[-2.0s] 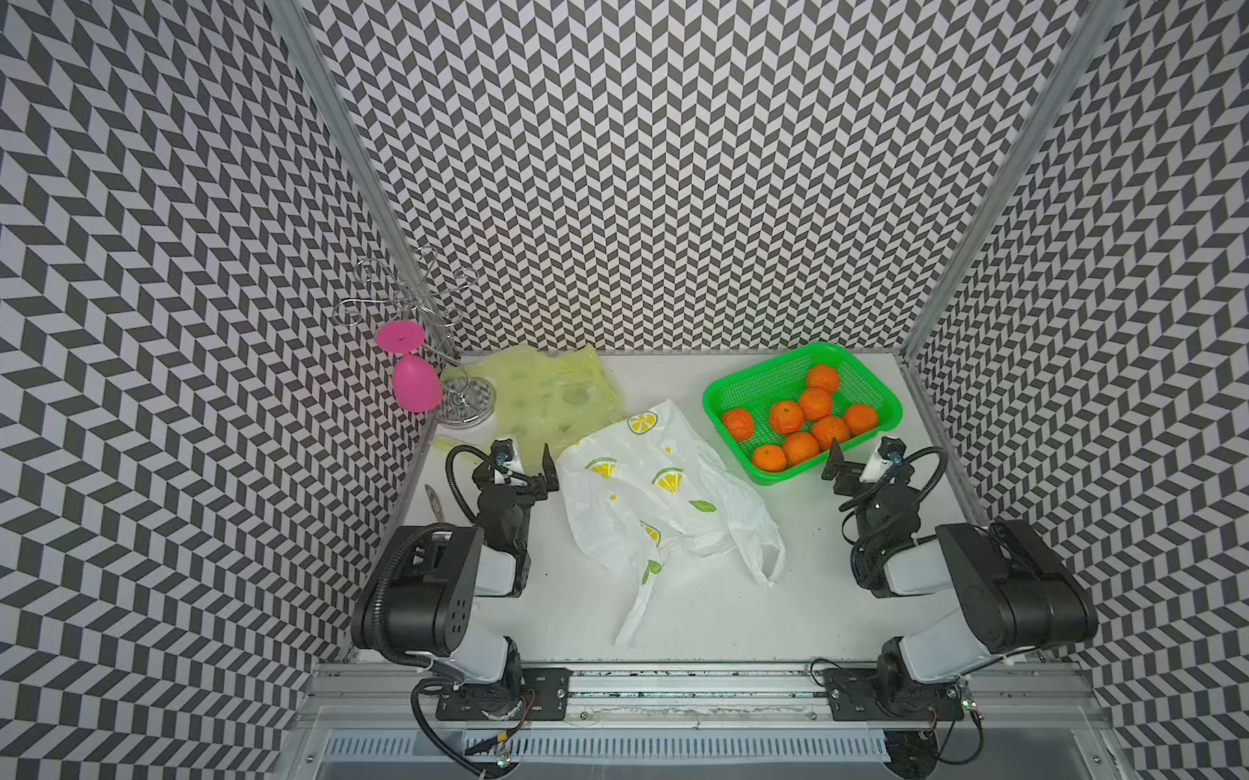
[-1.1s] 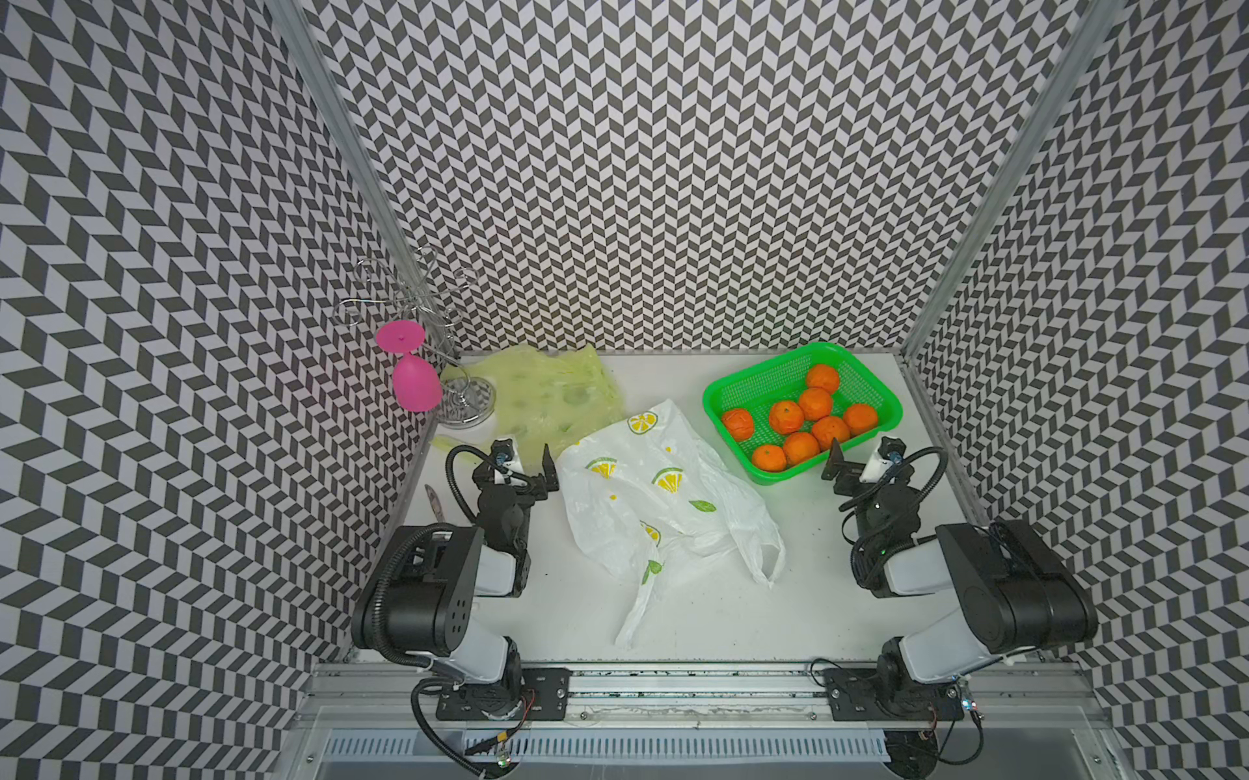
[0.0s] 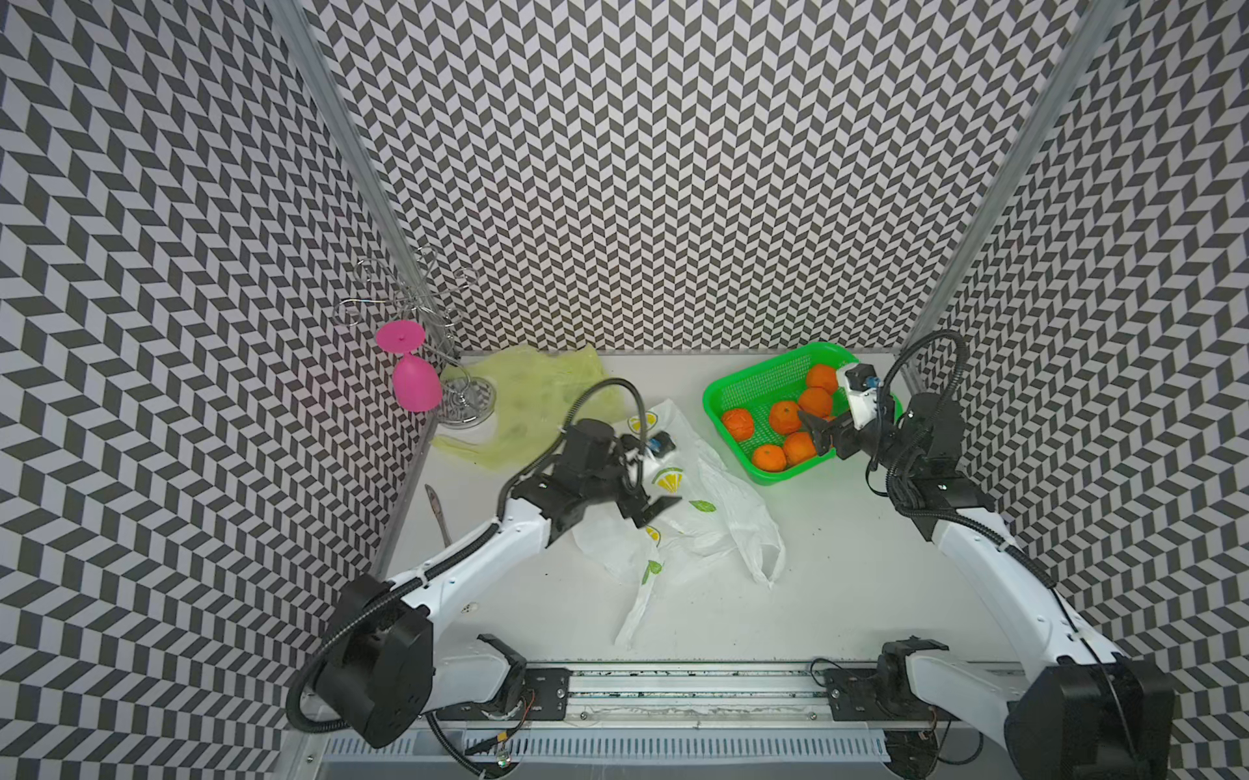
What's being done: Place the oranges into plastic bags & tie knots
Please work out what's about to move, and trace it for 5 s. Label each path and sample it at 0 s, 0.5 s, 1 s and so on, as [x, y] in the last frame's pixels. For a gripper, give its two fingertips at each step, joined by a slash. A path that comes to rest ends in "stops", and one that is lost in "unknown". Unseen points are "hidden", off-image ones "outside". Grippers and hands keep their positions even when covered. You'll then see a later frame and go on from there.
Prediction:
white plastic bag with lemon print: [663, 501] [663, 501] [661, 500] [657, 491] [628, 436] [628, 406] [625, 412] [632, 415] [637, 446] [642, 449] [647, 444]
orange: [738, 423] [738, 423] [738, 423] [738, 423] [738, 423] [738, 423] [745, 423] [773, 421] [682, 421] [652, 434] [637, 450]
robot's left gripper: [651, 451]/[676, 496] [685, 511]/[694, 547] [679, 524]/[686, 553] [681, 503]/[682, 503] [614, 388]/[614, 388] [606, 364]/[606, 365] [606, 364]/[606, 365] [607, 374]/[608, 374] [638, 394]/[638, 394] [638, 397]/[639, 397] [622, 391]/[622, 391]
robot's right gripper: [801, 411]/[845, 384] [787, 447]/[824, 420] [786, 450]/[822, 423] [790, 438]/[826, 409] [776, 388]/[812, 364] [720, 415]/[750, 394] [727, 428]/[747, 414] [758, 435]/[771, 409] [652, 428]/[662, 399] [658, 451]/[679, 410] [742, 493]/[745, 441]

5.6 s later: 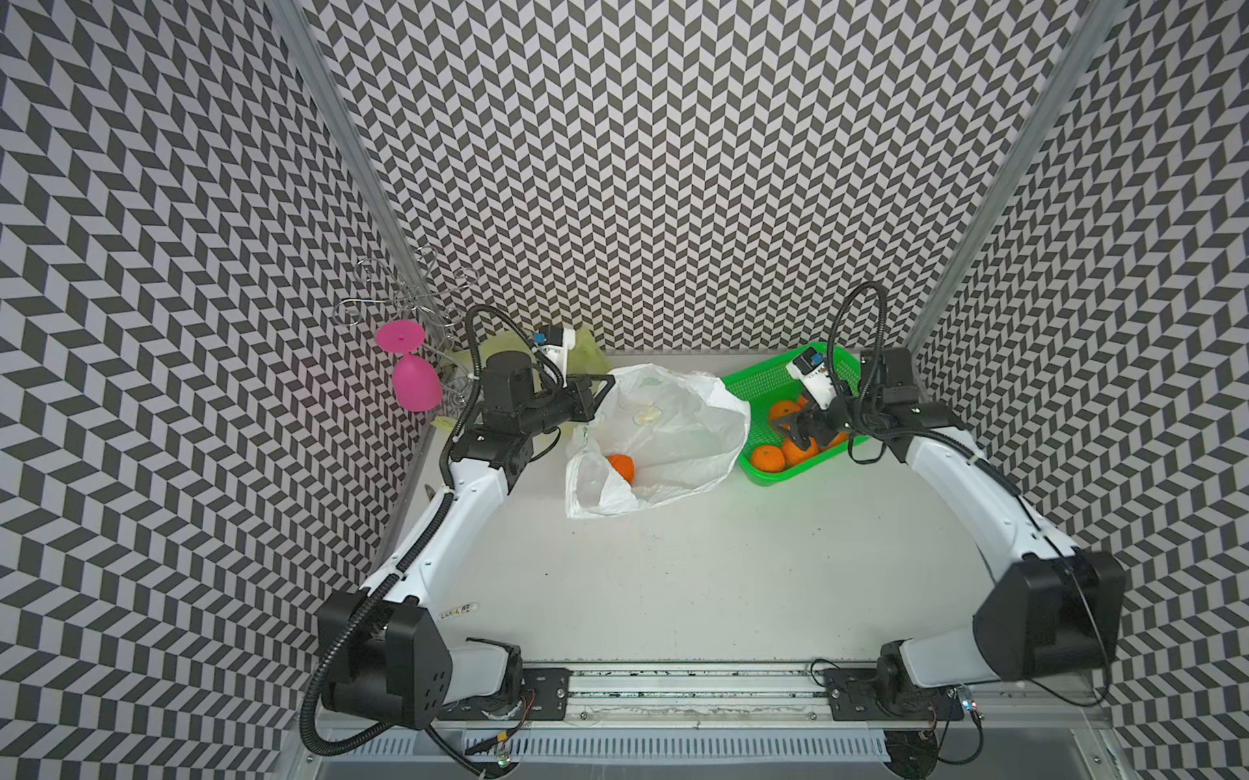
orange: [786, 417] [786, 417] [786, 419] [742, 421] [698, 422] [654, 423] [655, 451] [648, 477] stops
robot's left gripper: [612, 379]/[612, 379] [609, 376]/[610, 376] [609, 380]/[609, 380] [607, 384]/[608, 384] [610, 385]/[610, 385] [607, 383]/[607, 383] [601, 385]/[602, 385] [602, 384]/[602, 384] [592, 382]/[593, 382] stops
robot's right gripper: [771, 424]/[798, 396] [755, 404]/[788, 381] [764, 425]/[788, 406] [767, 429]/[786, 409] [705, 508]/[699, 468] [640, 440]/[651, 411] [647, 459]/[663, 419] [675, 465]/[686, 423] [689, 492]/[688, 447] [791, 405]/[820, 380] [776, 456]/[809, 434]

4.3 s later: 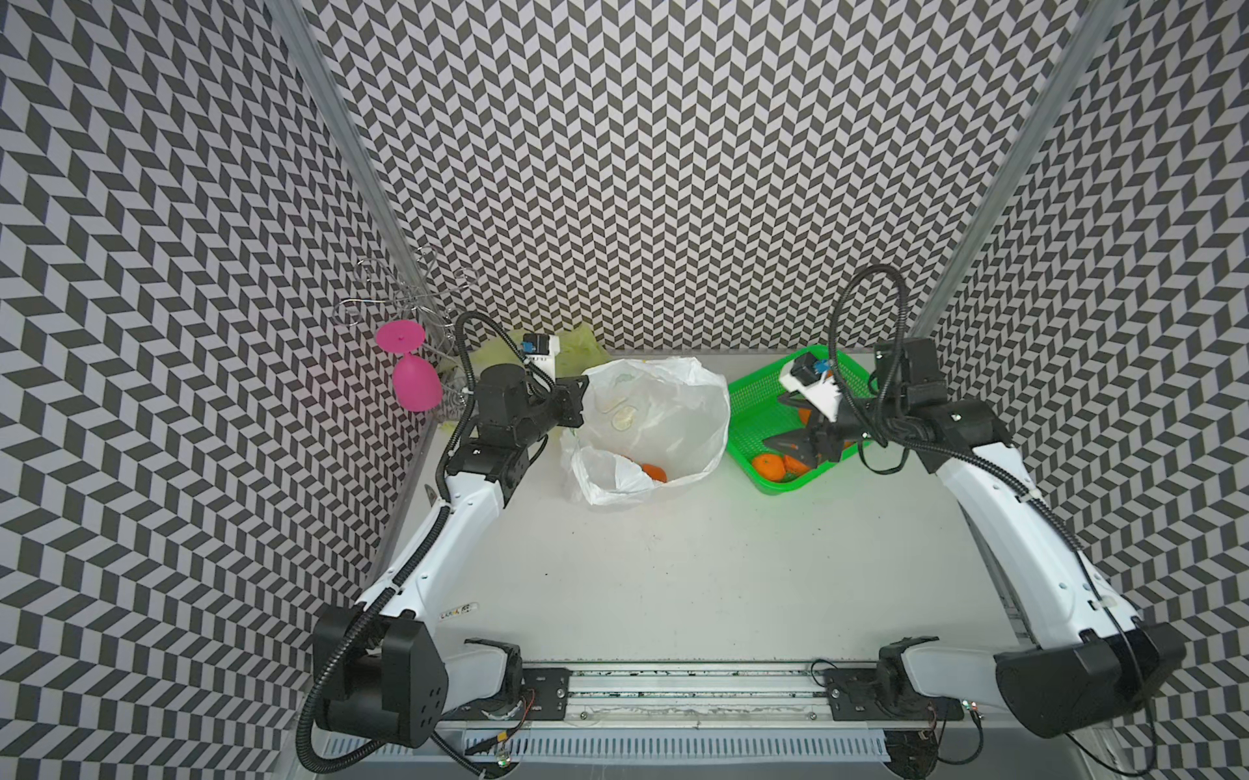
orange: [798, 458] [798, 458] [801, 457] [804, 451] [785, 430] [697, 432] [681, 461] stops
robot's right gripper: [764, 441]/[778, 402] [780, 434]/[813, 413] [778, 451]/[810, 429] [788, 457]/[811, 440] [782, 430]/[802, 409] [680, 464]/[683, 426] [677, 484]/[694, 448] [702, 476]/[712, 426] [763, 443]/[788, 417] [749, 466]/[777, 444] [759, 467]/[775, 453]

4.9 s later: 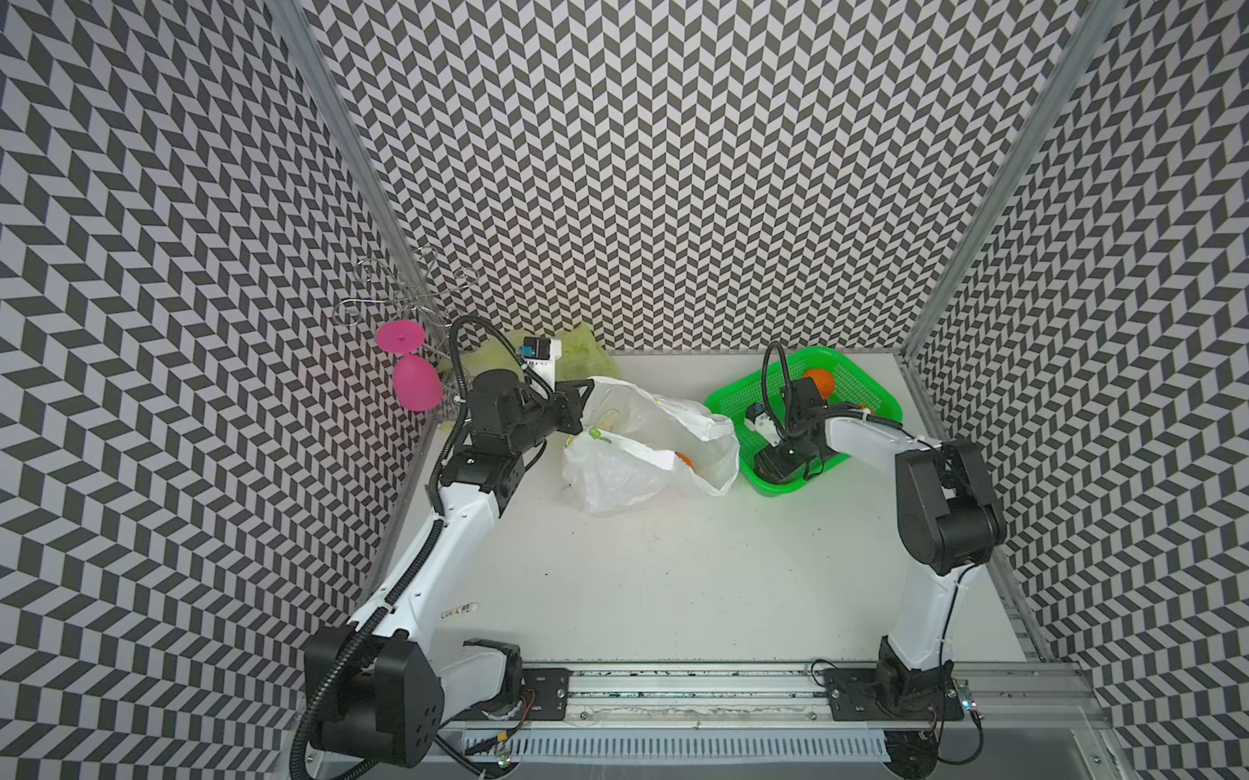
orange: [679, 466] [679, 466] [679, 469] [674, 486] [673, 488] [676, 500] [676, 491] stops
orange: [769, 466] [771, 479] [702, 452] [676, 460] [672, 464] [656, 466] [651, 463] stops
robot's left gripper: [591, 382]/[591, 383] [593, 384]/[593, 384] [601, 388]/[602, 389] [600, 388]/[601, 388] [595, 386]/[596, 386] [598, 384]/[598, 384] [596, 380]/[596, 381] [597, 382]/[597, 382] [599, 382]/[599, 383] [596, 369]/[610, 373] [576, 357]/[612, 381]
robot's right gripper: [757, 473]/[775, 458] [769, 478]/[779, 456] [680, 448]/[689, 423] [657, 477]/[677, 438] [688, 477]/[700, 429] [716, 521]/[710, 469] [725, 529]/[716, 483] [701, 473]/[706, 415] [680, 436]/[683, 423] [706, 391]/[707, 390] [704, 378]/[705, 378]

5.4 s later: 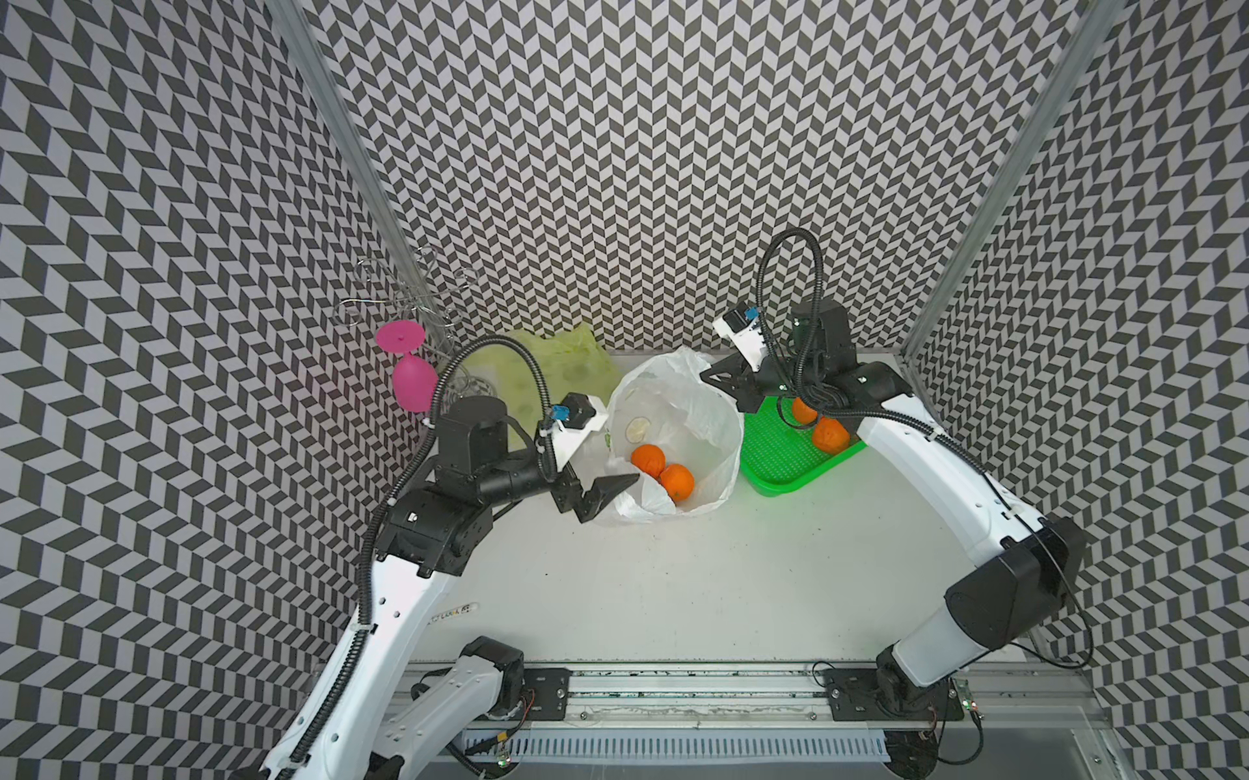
white plastic bag with lemon print: [662, 441] [663, 441] [665, 438] [653, 432] [663, 435] [679, 441] [677, 441] [679, 445] [686, 435] [690, 441] [691, 453]
robot's left gripper: [606, 421]/[637, 474] [626, 456]/[651, 515] [632, 472]/[640, 489] [624, 390]/[625, 392] [613, 369]/[613, 370] [605, 347]/[618, 372] [599, 364]/[636, 401] [612, 383]/[636, 401] [598, 336]/[599, 337] [599, 355]/[600, 356] [602, 364]/[603, 365]
robot's right gripper: [702, 375]/[702, 374] [700, 378]/[701, 377] [700, 380]/[701, 379] [715, 352]/[716, 351] [741, 340]/[742, 339] [734, 329]/[734, 328] [724, 328]/[725, 327] [720, 331]/[721, 331] [765, 314]/[766, 313] [767, 337]/[773, 334] [783, 371]/[816, 332]

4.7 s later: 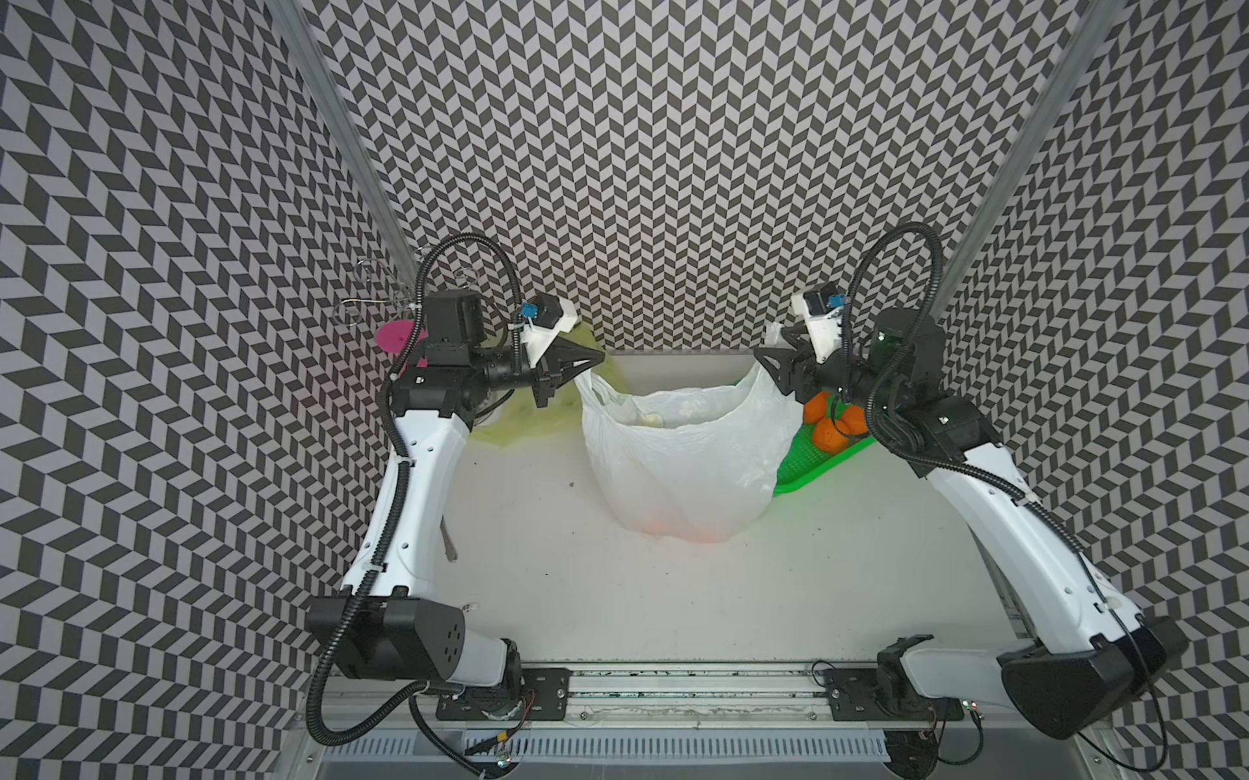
robot's left gripper: [602, 355]/[602, 356] [601, 361]/[601, 362] [599, 358]/[600, 359] [599, 357]/[600, 358] [574, 336]/[593, 369] [557, 377]/[578, 418] [601, 374]/[613, 407] [626, 390]/[629, 400] [628, 393]/[629, 394] [637, 398]/[641, 404] [611, 382]/[622, 411]
robot's right gripper: [757, 350]/[782, 332] [786, 403]/[815, 357] [762, 453]/[778, 406] [738, 416]/[741, 402] [746, 390]/[747, 389] [749, 389]/[750, 388] [749, 390]/[749, 389] [748, 389]/[748, 389] [732, 394]/[732, 393] [717, 411]/[717, 409] [718, 410]/[718, 409]

